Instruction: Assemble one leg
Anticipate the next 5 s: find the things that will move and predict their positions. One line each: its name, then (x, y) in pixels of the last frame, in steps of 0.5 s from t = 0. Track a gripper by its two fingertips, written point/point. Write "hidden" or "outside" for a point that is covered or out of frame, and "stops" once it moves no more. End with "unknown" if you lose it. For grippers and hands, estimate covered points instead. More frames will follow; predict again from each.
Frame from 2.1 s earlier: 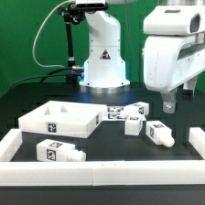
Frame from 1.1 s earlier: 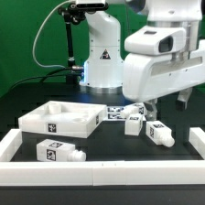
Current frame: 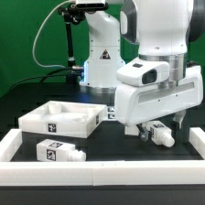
white table leg with tags: (160, 133) (155, 133) (172, 115) (179, 115) (182, 116) (181, 117) stops
gripper: (149, 139)/(173, 131) (156, 137)/(166, 133) (173, 120)/(183, 117) (177, 117)/(187, 115) (183, 120)/(194, 118) (161, 110)/(186, 106) (141, 93)/(170, 89) (124, 97)/(155, 96) (114, 129)/(144, 127) (120, 130)/(139, 129) (124, 130)/(137, 129)

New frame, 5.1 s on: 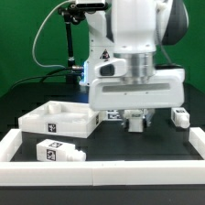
white table leg with tags: (136, 121) (148, 119) (160, 117) stops
gripper: (129, 128)/(142, 127) (156, 123)/(168, 122) (156, 123)/(169, 122) (131, 103)/(159, 101) (115, 93)/(144, 90) (95, 87)/(124, 84) (45, 79)/(75, 75) (38, 90)/(67, 89) (24, 107)/(51, 107) (23, 115)/(47, 117) (27, 116)/(42, 117)

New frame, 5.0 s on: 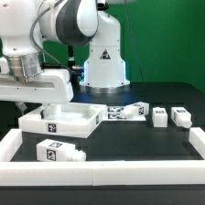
white square tabletop: (63, 118) (64, 118) (95, 102) (119, 114) (124, 115) (134, 118) (144, 126) (153, 142) (157, 146) (160, 148) (159, 148)
gripper: (27, 116)/(42, 117) (34, 117)/(36, 117) (55, 102)/(58, 102) (80, 114)/(82, 114) (82, 117)/(84, 116) (94, 120)/(96, 120) (100, 133)/(103, 132) (107, 142)/(110, 142) (112, 149)/(115, 149) (113, 152)/(116, 152) (108, 144)/(126, 143)

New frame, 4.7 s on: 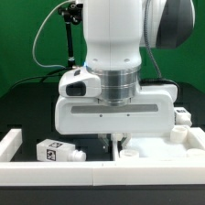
white table leg with tags: hidden hidden (160, 117) (160, 117) (160, 117) (160, 117) (160, 117) (160, 117) (160, 117) (159, 113) (155, 96)
gripper: (113, 152)/(116, 152) (107, 119)/(140, 118) (110, 112)/(145, 111) (140, 98)/(172, 98) (150, 100)/(179, 100) (146, 99)/(175, 100) (146, 104)/(174, 105) (143, 110)/(170, 112) (145, 116)/(172, 118) (147, 117)/(170, 119) (150, 103)/(163, 103)

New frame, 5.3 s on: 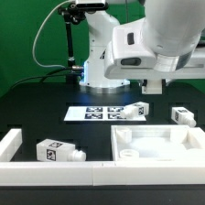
white table leg with tags: (152, 86) (161, 94) (179, 97) (187, 104) (195, 111) (198, 121) (198, 131) (199, 135) stops
gripper: (146, 84)/(160, 84) (154, 90)/(169, 89) (170, 86)/(187, 85) (181, 84)/(199, 83) (187, 89)/outside (189, 105)/outside (189, 116)/outside (190, 119)/outside (183, 119)/outside (180, 122)/outside (192, 121)/outside

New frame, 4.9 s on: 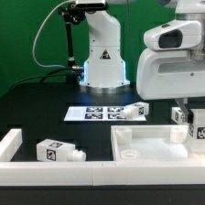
gripper: (191, 122)/outside (192, 120)/outside (194, 120)/outside (183, 120)/outside (179, 123)/outside (183, 125)/outside (190, 123)/outside (197, 123)/outside (186, 123)/outside (182, 127)/outside (193, 127)/outside

